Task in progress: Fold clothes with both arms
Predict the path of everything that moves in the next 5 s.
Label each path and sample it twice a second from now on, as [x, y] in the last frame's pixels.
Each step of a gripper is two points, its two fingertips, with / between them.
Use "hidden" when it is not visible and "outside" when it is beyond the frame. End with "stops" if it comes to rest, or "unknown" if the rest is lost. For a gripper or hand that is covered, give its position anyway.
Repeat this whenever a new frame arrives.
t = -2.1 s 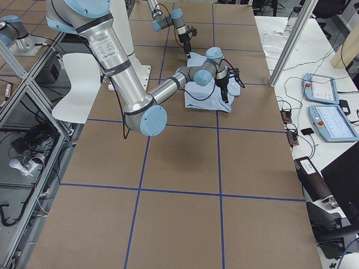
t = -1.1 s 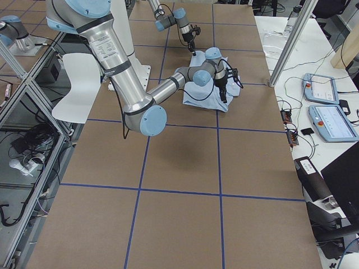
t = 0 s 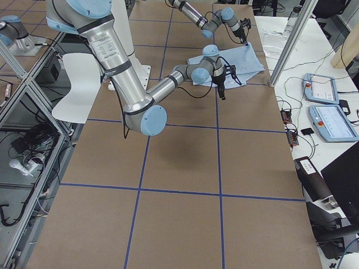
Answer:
robot's left gripper: [247, 45]/[247, 45] [246, 39]/[246, 42] [238, 32]/[237, 37] [237, 33]/[236, 37] [237, 33]/[236, 37] [237, 33]/[236, 38] [237, 33]/[236, 38] [236, 33]/[236, 38] [236, 33]/[236, 38] [236, 33]/[235, 38] [228, 38]/[227, 41]
robot's right gripper: [223, 89]/[224, 99] [219, 80]/[218, 91] [209, 73]/[205, 83] [205, 75]/[199, 83] [205, 76]/[200, 84] [205, 77]/[201, 84] [204, 79]/[201, 84] [203, 80]/[201, 84] [203, 82]/[202, 83] [202, 80]/[202, 80] [203, 75]/[203, 75]

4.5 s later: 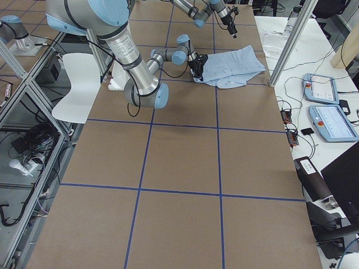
light blue shirt: [228, 68] [228, 68] [228, 68] [228, 68] [228, 68] [227, 69] [225, 70] [222, 71] [208, 74] [194, 77] [193, 79]
robot's left gripper: [236, 33]/[236, 38] [227, 39]/[226, 41] [204, 45]/[204, 46] [193, 52]/[195, 56] [189, 59]/[192, 63] [190, 59]/[192, 63] [192, 61]/[192, 61] [189, 58]/[189, 58] [171, 53]/[171, 53] [167, 49]/[167, 49] [190, 47]/[190, 47]
robot's right gripper: [202, 79]/[202, 79] [203, 75]/[203, 75] [203, 75]/[203, 75] [203, 76]/[203, 76] [203, 75]/[203, 76] [203, 76]/[202, 76] [202, 77]/[202, 77] [193, 78]/[193, 79] [172, 69]/[172, 69] [170, 68]/[170, 68] [189, 70]/[189, 70]

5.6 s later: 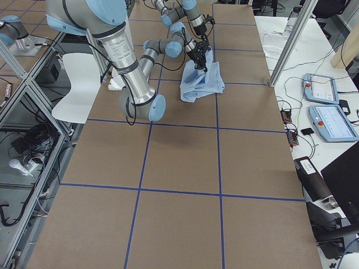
robot's left gripper: [209, 50]/[209, 50] [218, 60]/[218, 60] [221, 65]/[221, 65] [225, 62]/[225, 63] [224, 53]/[223, 57] [223, 47]/[222, 53] stops
robot's right gripper: [206, 71]/[206, 71] [215, 82]/[215, 83] [216, 85]/[216, 85] [221, 84]/[220, 84] [221, 74]/[220, 82] [212, 74]/[212, 81] [213, 79]/[215, 82] [213, 77]/[214, 81] [212, 74]/[213, 79] [212, 77]/[212, 80] [217, 79]/[217, 79]

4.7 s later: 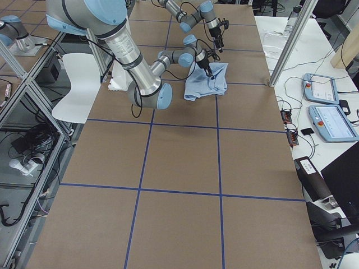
robot's left gripper: [223, 47]/[222, 53] [223, 47]/[222, 53] [223, 47]/[221, 52] [219, 41]/[217, 46] [215, 24]/[211, 30] [217, 1]/[211, 8] outside outside outside outside outside/[194, 2]
robot's right gripper: [213, 79]/[213, 79] [220, 79]/[220, 79] [224, 76]/[224, 76] [228, 75]/[228, 79] [225, 79]/[226, 89] [220, 96]/[224, 107] [207, 134]/[214, 149] [177, 169]/[181, 187] [176, 172]/[180, 192] [181, 169]/[185, 188] [182, 169]/[186, 188]

